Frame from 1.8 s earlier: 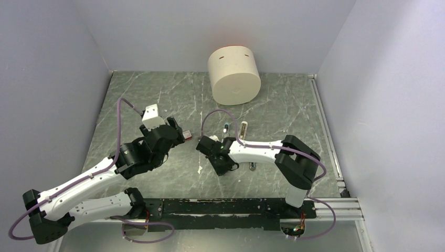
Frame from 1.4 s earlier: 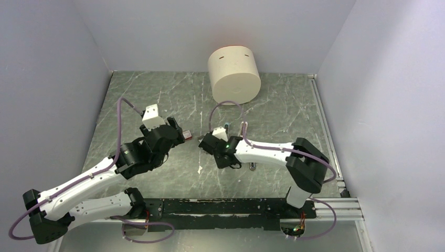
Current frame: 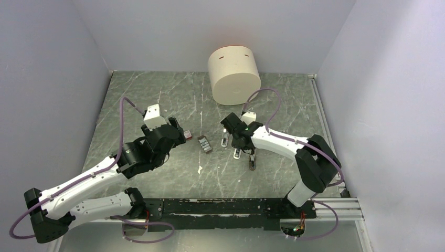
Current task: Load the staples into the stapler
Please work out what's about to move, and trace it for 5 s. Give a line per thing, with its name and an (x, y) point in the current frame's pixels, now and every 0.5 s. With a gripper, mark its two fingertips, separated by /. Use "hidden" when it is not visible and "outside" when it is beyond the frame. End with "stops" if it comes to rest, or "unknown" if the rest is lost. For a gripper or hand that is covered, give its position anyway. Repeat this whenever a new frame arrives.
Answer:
robot's right gripper: (239, 144)/(241, 145) (239, 146)/(241, 146) (239, 147)/(241, 147) (236, 142)/(242, 143) (219, 140)/(225, 139) (202, 144)/(207, 142) stops

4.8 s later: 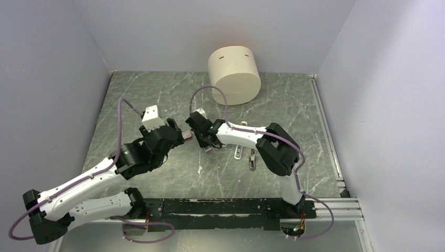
robot's right gripper: (203, 143)/(205, 142) (212, 153)/(214, 152) (218, 168)/(220, 167) (217, 169)/(222, 166) (219, 164)/(225, 161) (217, 168)/(224, 165) (222, 169)/(229, 167) (221, 170)/(228, 167) (220, 167)/(225, 163) stops

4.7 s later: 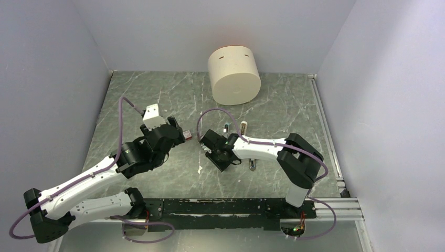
robot's right gripper: (221, 169)/(224, 166) (221, 168)/(224, 165) (221, 167)/(223, 165) (222, 151)/(224, 150) (223, 135)/(226, 135) (224, 137)/(227, 137) (225, 135)/(227, 135) (224, 135)/(227, 136) stops

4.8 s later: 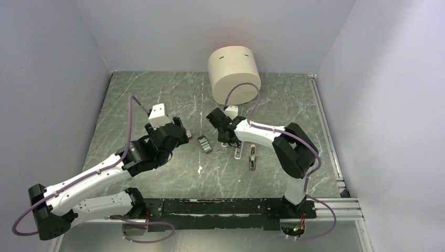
robot's right gripper: (224, 139)/(227, 139) (223, 136)/(227, 137) (225, 138)/(227, 138) (224, 137)/(227, 137) (206, 136)/(213, 134) (199, 141)/(205, 140) stops

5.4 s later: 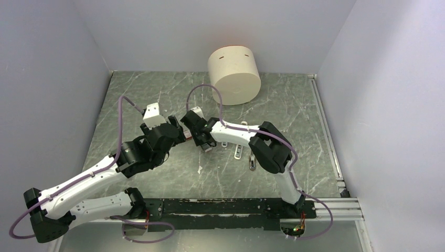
robot's right gripper: (200, 141)/(204, 139) (203, 141)/(208, 140) (219, 164)/(224, 161) (218, 171)/(228, 165) (219, 164)/(228, 161) (224, 170)/(233, 168) (225, 172)/(230, 171) (223, 171)/(228, 170) (226, 172)/(228, 171) (230, 165)/(232, 165) (252, 154)/(254, 154)

